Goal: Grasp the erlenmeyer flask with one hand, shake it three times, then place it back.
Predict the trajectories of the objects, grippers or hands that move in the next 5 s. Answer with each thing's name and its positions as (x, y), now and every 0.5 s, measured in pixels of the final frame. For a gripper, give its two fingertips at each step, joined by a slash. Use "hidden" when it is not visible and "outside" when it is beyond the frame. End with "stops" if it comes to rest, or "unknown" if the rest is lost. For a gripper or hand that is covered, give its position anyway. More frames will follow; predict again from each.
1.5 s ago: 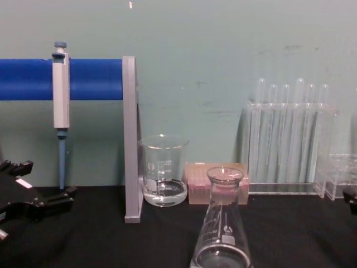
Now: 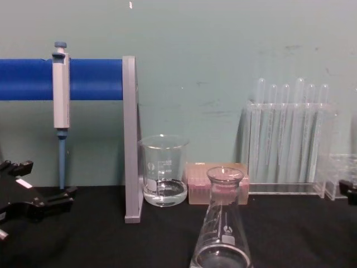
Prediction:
glass erlenmeyer flask: (222, 232) (222, 232) (222, 232) (222, 232) (222, 232) (222, 232) (222, 232) (222, 232) (225, 223) (228, 202) (242, 132)
robot's right gripper: (343, 184)/outside (310, 190)/(342, 171) (261, 200)/(289, 177) (222, 199)/(251, 175) (206, 204)/(237, 178) (198, 202)/(229, 177) (197, 204)/(228, 179) (200, 201)/(225, 182) (206, 197)/(220, 186) (212, 163)/(227, 154) (229, 90)/(245, 85)

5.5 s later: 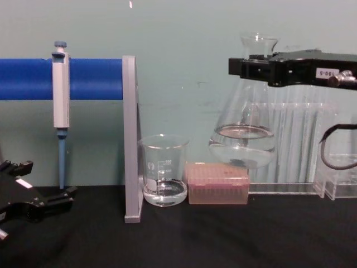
glass erlenmeyer flask: (247, 107) (247, 111) (245, 115) (223, 124) (188, 137) (173, 145) (180, 144) (215, 135) (254, 124) (264, 121) (242, 128)
robot's right gripper: (234, 63)/(251, 59) (234, 70)/(251, 65) (234, 72)/(250, 67) (209, 78)/(226, 72) (167, 87)/(184, 79) (143, 97)/(159, 87) (145, 100)/(161, 90) (200, 87)/(216, 80) (246, 81)/(262, 75) (258, 80)/(274, 75) (231, 83)/(247, 77)

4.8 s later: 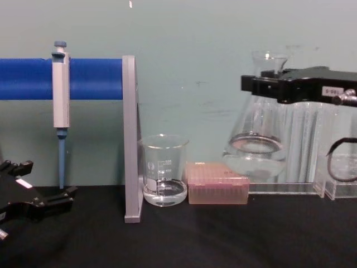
glass erlenmeyer flask: (258, 122) (218, 137) (183, 162) (173, 172) (180, 167) (215, 145) (243, 133) (257, 131) (254, 130) (228, 136) (209, 150)
robot's right gripper: (245, 80)/(262, 75) (204, 90)/(220, 84) (163, 109)/(179, 99) (143, 121)/(160, 110) (153, 121)/(169, 110) (198, 99)/(215, 91) (232, 89)/(250, 83) (251, 90)/(270, 84) (241, 89)/(260, 83) (215, 92)/(233, 86) (192, 104)/(209, 96)

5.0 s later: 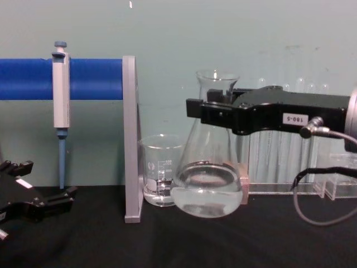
glass erlenmeyer flask: (209, 150) (207, 171) (206, 191) (206, 200) (207, 210) (207, 219) (209, 227) (210, 232) stops
robot's right gripper: (192, 104)/(209, 96) (187, 127)/(203, 117) (186, 151)/(202, 140) (189, 166)/(205, 155) (191, 175)/(207, 165) (189, 181)/(204, 170) (191, 190)/(207, 180) (191, 196)/(206, 186) (192, 200)/(207, 189) (191, 200)/(208, 188) (184, 206)/(215, 184)

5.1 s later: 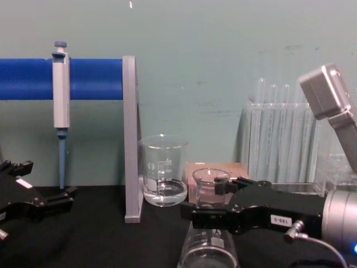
robot's right gripper: (183, 207)/(216, 183) (191, 202)/(224, 179) (231, 202)/(259, 176) (270, 167)/(303, 149) (298, 151)/(341, 141) (299, 173)/(341, 165) (293, 195)/(334, 184) (291, 204)/(332, 193) stops

